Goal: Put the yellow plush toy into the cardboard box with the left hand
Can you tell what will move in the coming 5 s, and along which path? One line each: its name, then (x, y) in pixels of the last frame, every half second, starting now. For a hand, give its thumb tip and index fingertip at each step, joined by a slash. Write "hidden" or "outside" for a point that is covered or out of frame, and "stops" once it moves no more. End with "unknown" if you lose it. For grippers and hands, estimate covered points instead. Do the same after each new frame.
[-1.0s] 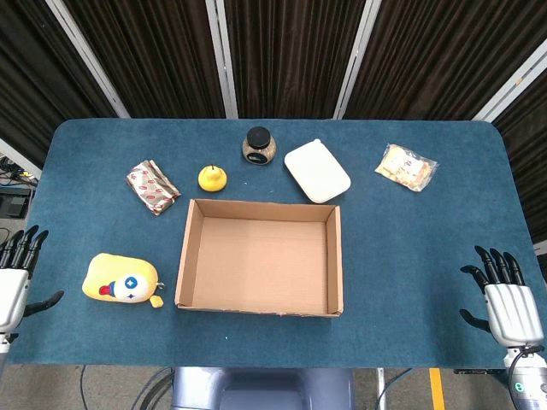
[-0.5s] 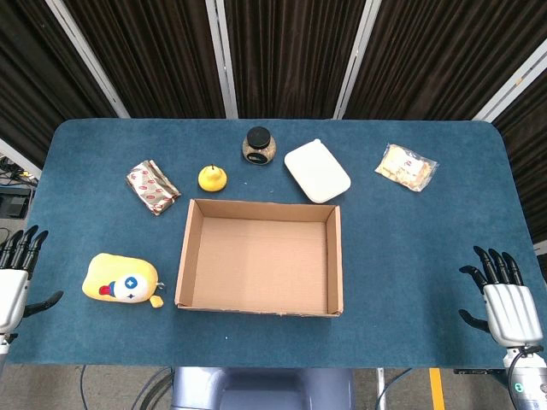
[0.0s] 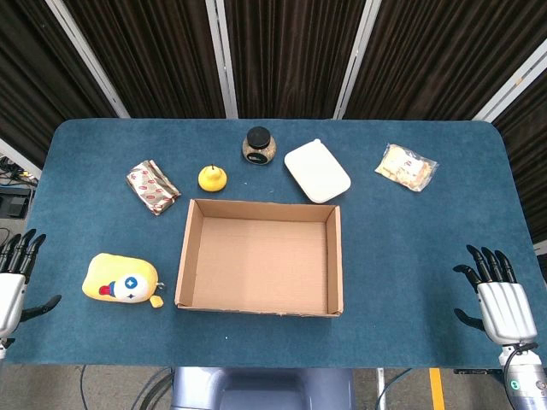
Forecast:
yellow plush toy: (121, 278) (121, 278) (121, 278) (109, 280) (105, 279) (106, 272) (120, 257) (166, 249) (236, 265) (253, 267) (265, 266)
left robot hand: (61, 296)/(45, 235) (91, 296)/(91, 234) (139, 316)/(155, 259) (114, 318)/(127, 256) (104, 315)/(116, 253) (105, 298)/(111, 243) (119, 276)/(120, 227) (163, 269)/(169, 219) (228, 287)/(244, 239) (245, 290)/(264, 242) (230, 272)/(249, 217)
right robot hand: (454, 309)/(453, 269) (453, 308)/(453, 267) (452, 307)/(451, 266) (448, 305)/(446, 265) (448, 306)/(446, 266) (449, 308)/(448, 267) (457, 303)/(460, 262) (475, 291)/(487, 252) (494, 281)/(517, 244) (495, 280)/(520, 243) (491, 281)/(515, 245)

